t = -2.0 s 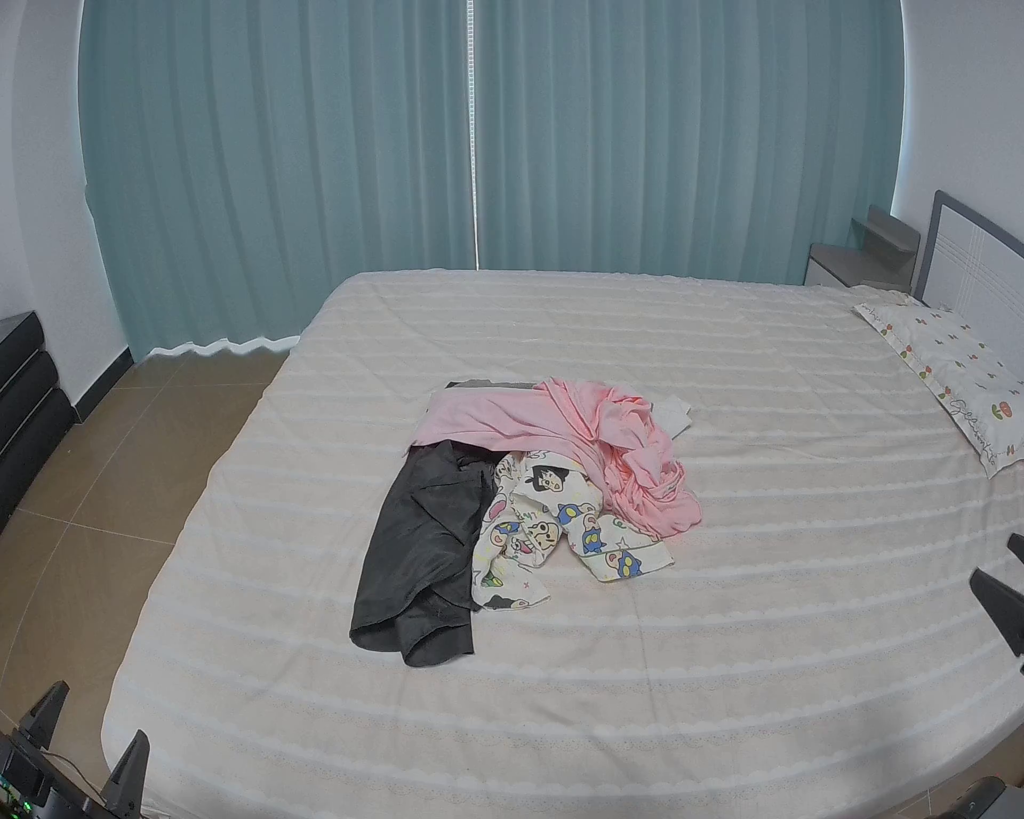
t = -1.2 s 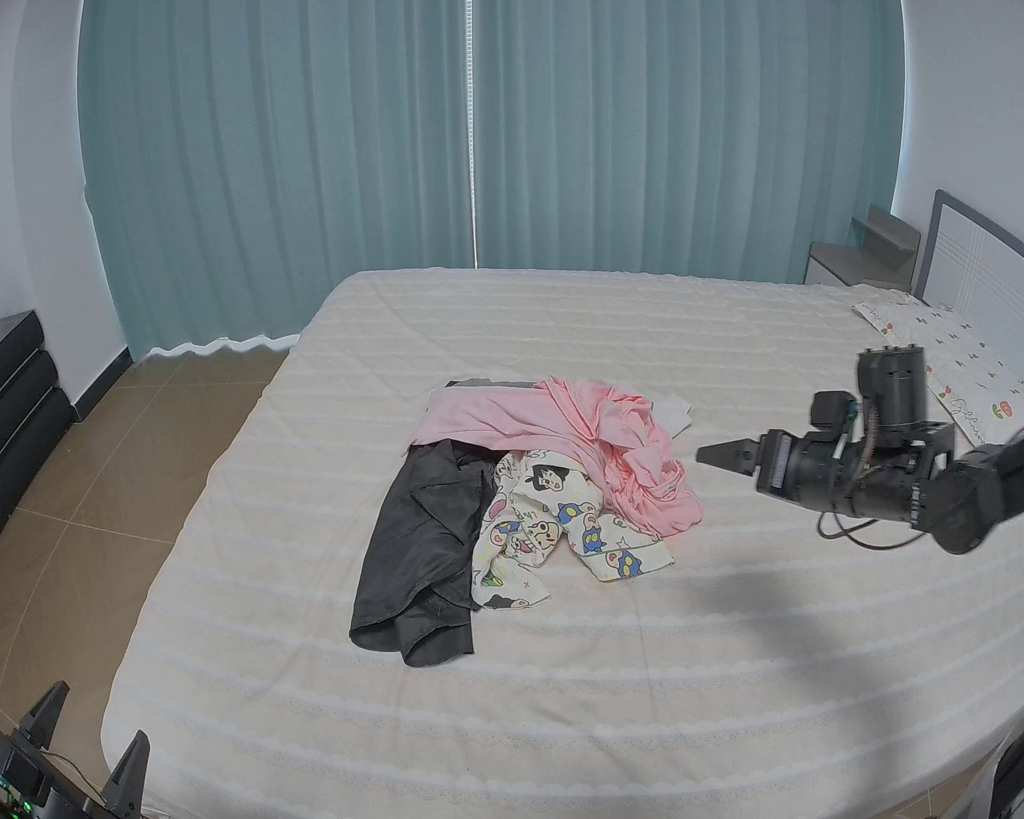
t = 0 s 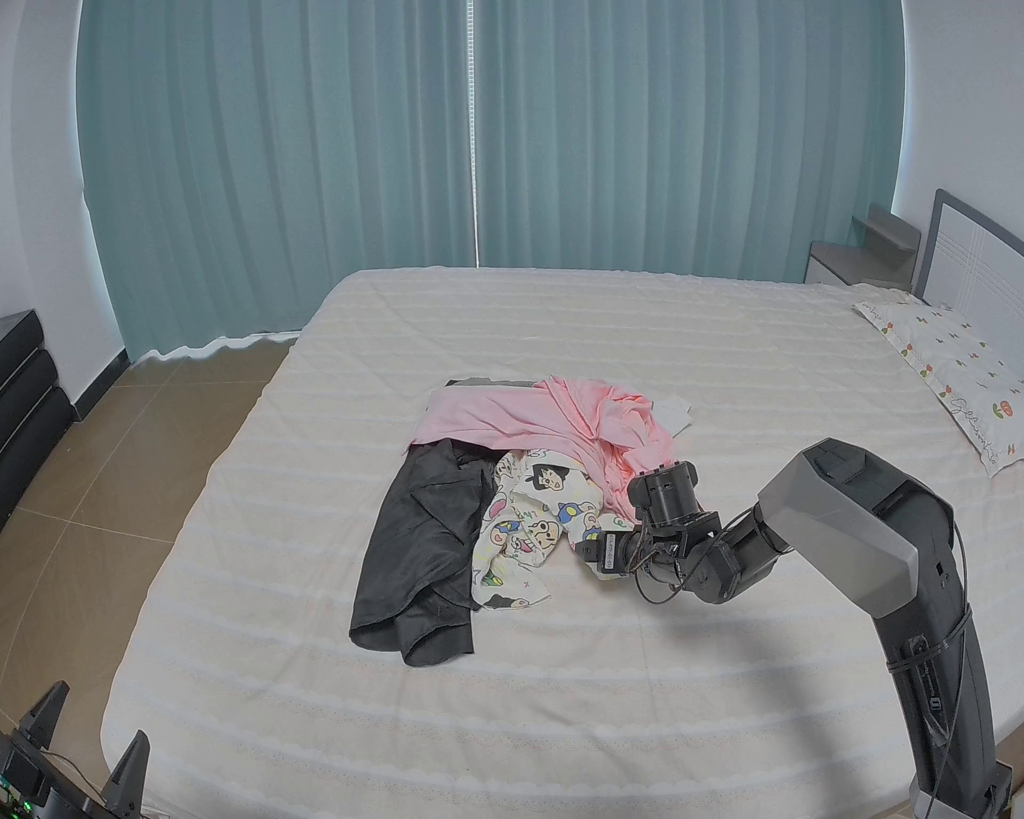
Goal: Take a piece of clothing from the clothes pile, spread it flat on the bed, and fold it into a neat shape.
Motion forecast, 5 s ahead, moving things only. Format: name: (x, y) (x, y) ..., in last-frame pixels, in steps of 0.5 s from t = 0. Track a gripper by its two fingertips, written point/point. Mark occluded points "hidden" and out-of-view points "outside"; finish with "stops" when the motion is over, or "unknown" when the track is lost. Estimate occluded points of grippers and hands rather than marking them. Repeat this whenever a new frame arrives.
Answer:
cartoon print pajama shirt: (557, 521) (557, 521) (558, 523) (558, 523) (558, 523) (560, 523) (570, 521) (603, 524) (638, 525) (645, 517) (629, 506)
robot's left gripper: (67, 685)/(141, 732) (67, 685)/(141, 732) (67, 685)/(141, 732) (67, 685)/(141, 732) (67, 685)/(141, 732) (67, 685)/(141, 732) (67, 685)/(141, 733) (55, 668)/(126, 720) (119, 591)/(184, 679) (328, 609)/(401, 686) (442, 607)/(529, 653)
robot's right gripper: (584, 545)/(647, 545) (589, 556)/(652, 550) (589, 562)/(653, 552) (591, 573)/(654, 555) (607, 562)/(632, 555) (627, 571)/(630, 570) (673, 577)/(677, 576) (735, 484)/(737, 483) (735, 408)/(738, 407) (720, 351)/(723, 351) (686, 321)/(689, 320)

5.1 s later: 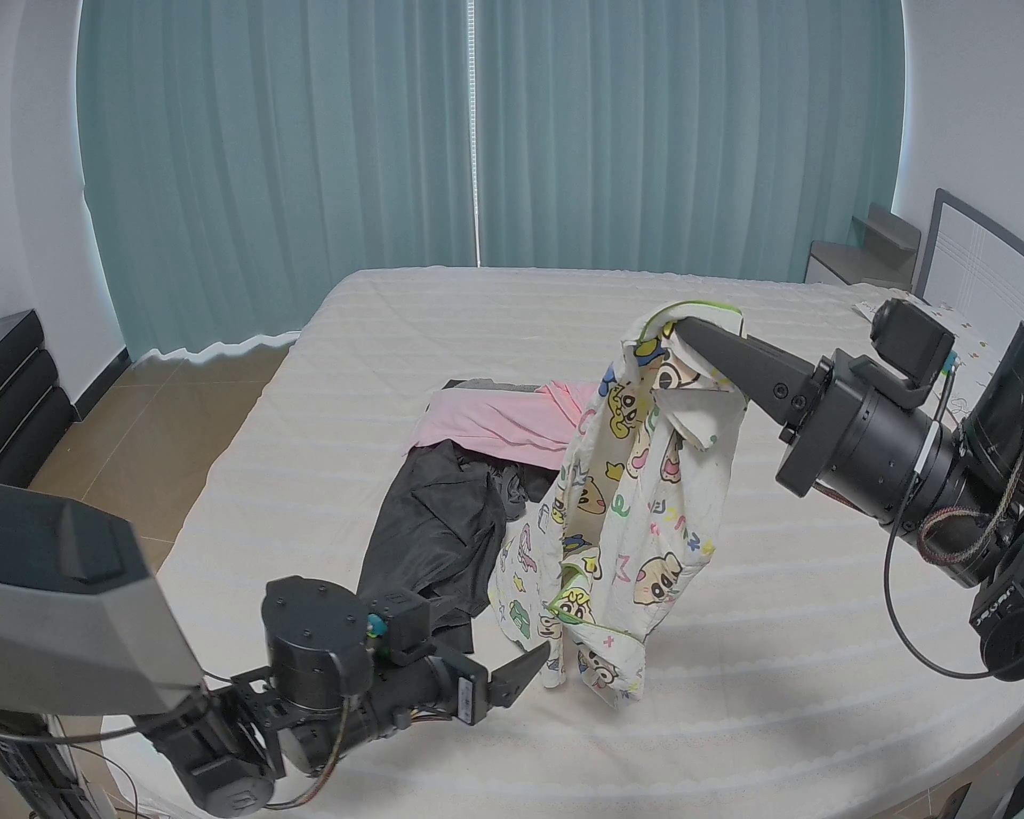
cartoon print pajama shirt: (626, 504) (629, 501) (636, 497) (651, 508) (678, 521) (669, 461) (604, 397) (594, 432) (593, 425) (609, 447) (601, 442)
robot's left gripper: (459, 601)/(549, 639) (498, 558)/(591, 569) (464, 591)/(548, 598) (480, 625)/(502, 627) (423, 571)/(427, 571) (349, 386)/(353, 385) (289, 233)/(293, 230) (273, 326)/(277, 323) (256, 323)/(260, 320) (266, 328)/(270, 325) (270, 326)/(274, 322)
robot's right gripper: (684, 321)/(687, 321) (683, 321)/(686, 321) (701, 303)/(703, 303) (723, 306)/(726, 306) (808, 344)/(811, 344) (880, 260)/(882, 262) (923, 187)/(925, 190) (925, 249)/(926, 251) (941, 232)/(942, 234) (950, 228)/(951, 230) (949, 226)/(950, 228)

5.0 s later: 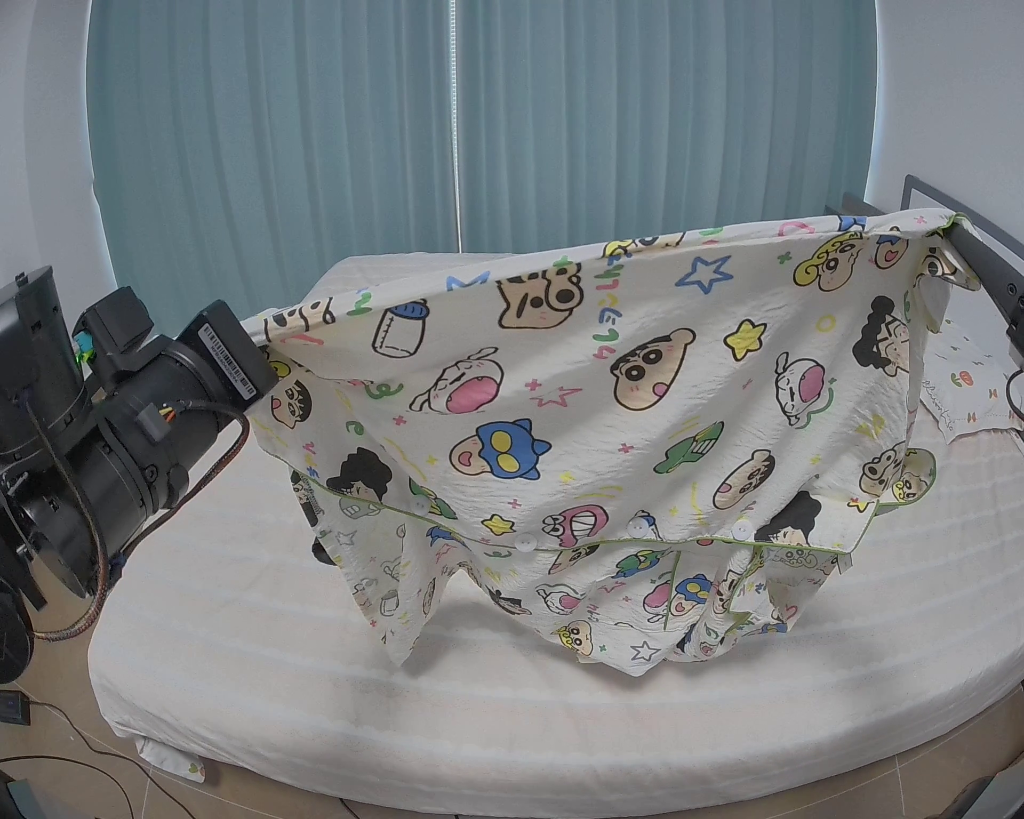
cartoon print pajama shirt: (600, 442) (596, 450) (597, 451) (603, 451) (612, 456) (606, 452) (596, 478) (606, 538) (613, 575) (599, 594) (588, 618)
robot's left gripper: (270, 326)/(274, 322) (284, 317)/(288, 314) (289, 317)/(293, 314) (289, 319)/(293, 316) (292, 326)/(296, 323) (268, 339)/(272, 336) (184, 341)/(187, 338) (191, 438)/(194, 437) (277, 495)/(281, 494) (346, 451)/(350, 449) (411, 454)/(415, 453)
robot's right gripper: (949, 227)/(949, 229) (940, 231)/(941, 233) (941, 226)/(942, 228) (949, 219)/(950, 221) (955, 223)/(956, 225) (979, 235)/(979, 238) outside (1020, 266)/(1020, 267) (936, 349)/(937, 350) (876, 366)/(878, 367) (795, 408)/(797, 409)

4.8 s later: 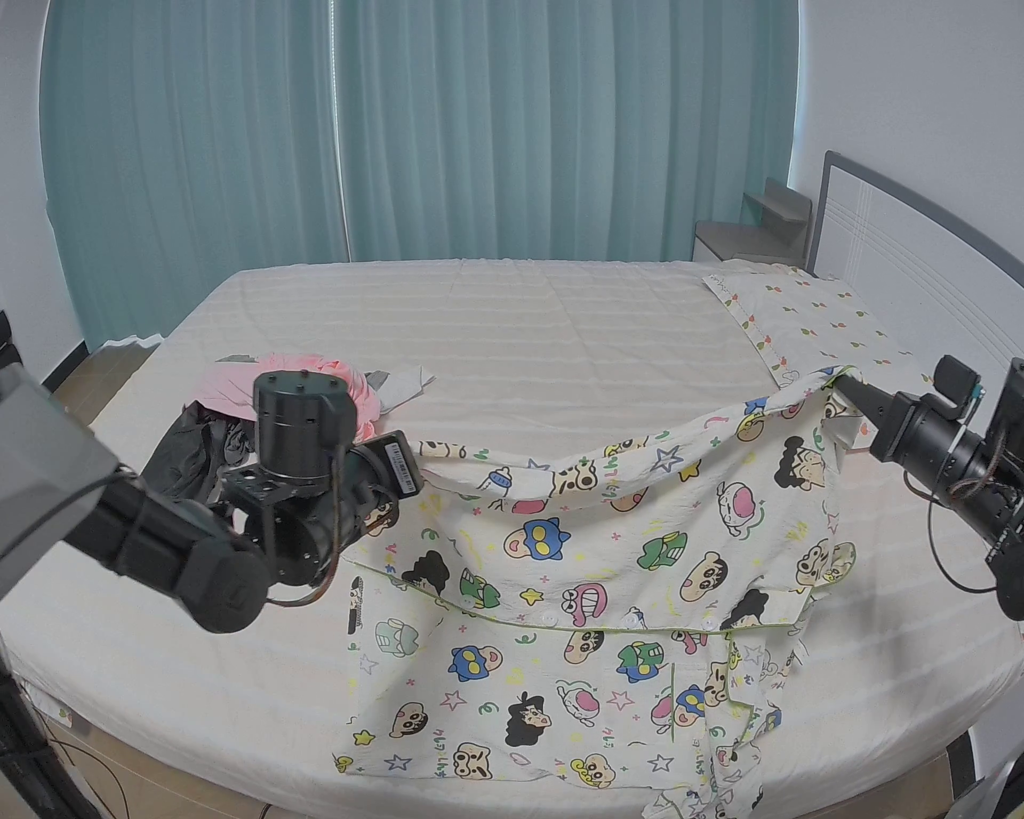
cartoon print pajama shirt: (594, 608) (581, 630) (571, 648) (571, 648) (571, 648) (571, 648) (571, 648) (572, 648) (573, 648) (586, 645) (597, 642)
robot's left gripper: (389, 452)/(393, 450) (421, 472)/(424, 471) (374, 493)/(435, 474) (309, 474)/(365, 446) (301, 483)/(353, 443) (316, 550)/(362, 492) (324, 568)/(366, 508) (324, 576)/(366, 516) (325, 583)/(368, 525) (334, 607)/(380, 553) (340, 624)/(389, 574)
robot's right gripper: (832, 382)/(834, 382) (764, 432)/(767, 433) (718, 437)/(759, 457) (755, 462)/(793, 490) (779, 522)/(813, 547) (772, 620)/(810, 621) (741, 669)/(782, 658) (749, 653)/(759, 653) (777, 636)/(779, 636) (829, 588)/(831, 588) (849, 570)/(852, 571)

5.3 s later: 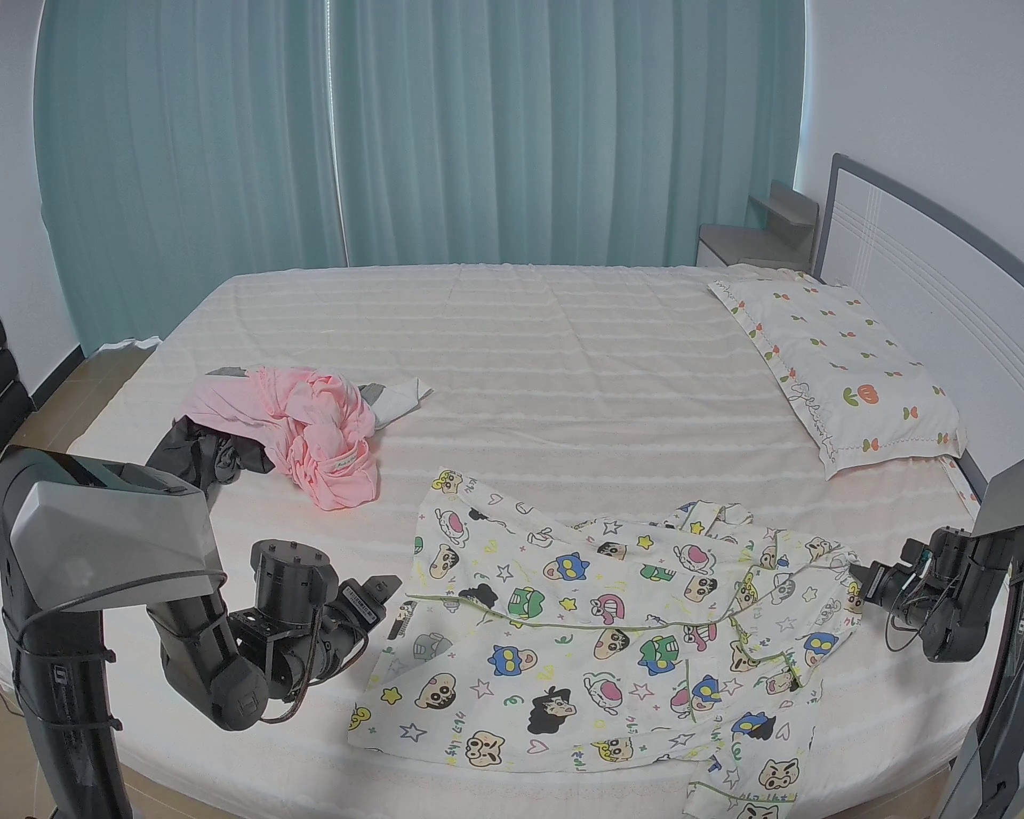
cartoon print pajama shirt: (603, 640) (603, 640) (602, 616) (599, 582) stops
robot's left gripper: (345, 632)/(395, 584) (348, 630)/(398, 581) (352, 631)/(401, 583) (353, 634)/(403, 586) (354, 633)/(403, 585) (353, 633)/(403, 586) (354, 634)/(403, 586) (353, 636)/(404, 591) (353, 644)/(407, 602) (359, 667)/(424, 642) (358, 659)/(425, 637)
robot's right gripper: (853, 567)/(857, 568) (842, 559)/(879, 572) (813, 634)/(852, 640) (769, 700)/(812, 689) (742, 721)/(791, 702) (765, 720)/(767, 719) (794, 722)/(796, 721) (805, 739)/(807, 738) (802, 740)/(819, 731) (784, 748)/(835, 722) (784, 748)/(835, 722)

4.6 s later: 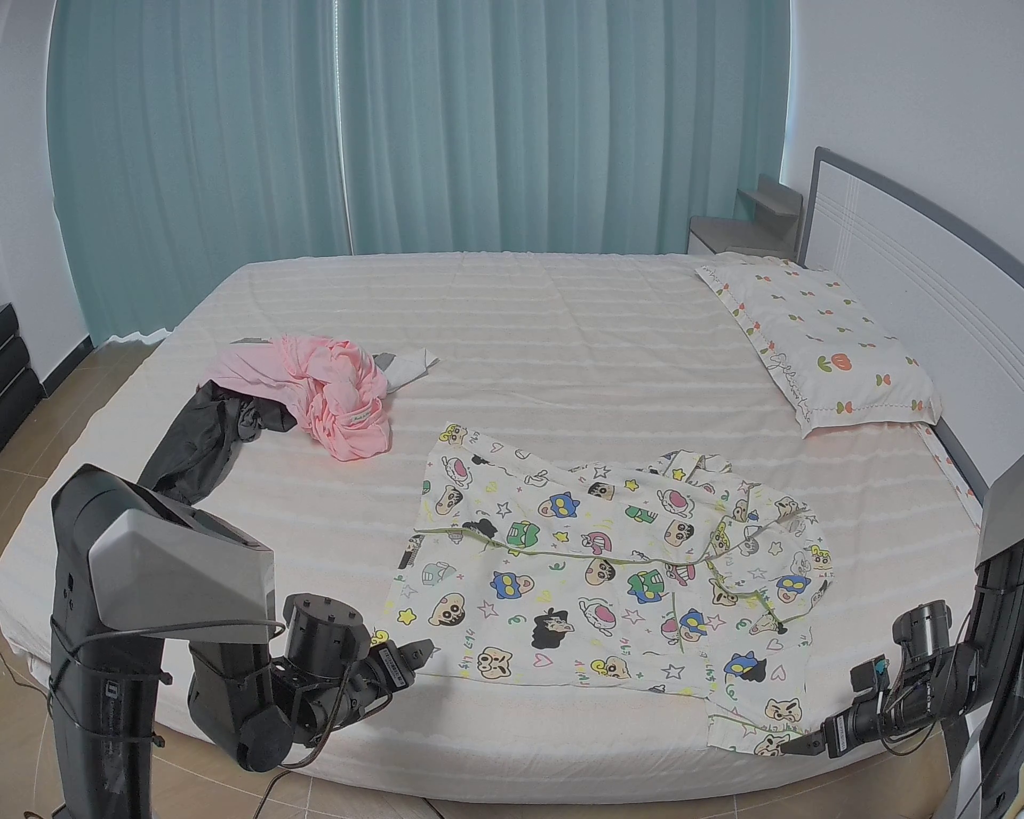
cartoon print pajama shirt: (603, 576) (603, 576) (603, 576) (600, 577) (600, 577) (600, 577) (602, 604) (599, 628) (574, 636) (558, 646) (558, 658)
robot's left gripper: (361, 668)/(426, 643) (361, 657)/(426, 635) (384, 654)/(388, 653) (372, 686)/(375, 686) (364, 695)/(367, 695) (376, 637)/(380, 636) (382, 607)/(386, 606) (386, 597)/(389, 595) (385, 594)/(388, 592) (379, 592)/(382, 590) (376, 583)/(379, 581)
robot's right gripper: (784, 748)/(835, 722) (783, 748)/(835, 722) (783, 750)/(835, 723) (786, 760)/(837, 731) (786, 759)/(838, 730) (795, 733)/(847, 704) (807, 679)/(858, 661) (804, 676)/(855, 658) (800, 676)/(850, 659) (770, 586)/(810, 603) (684, 496)/(726, 525)

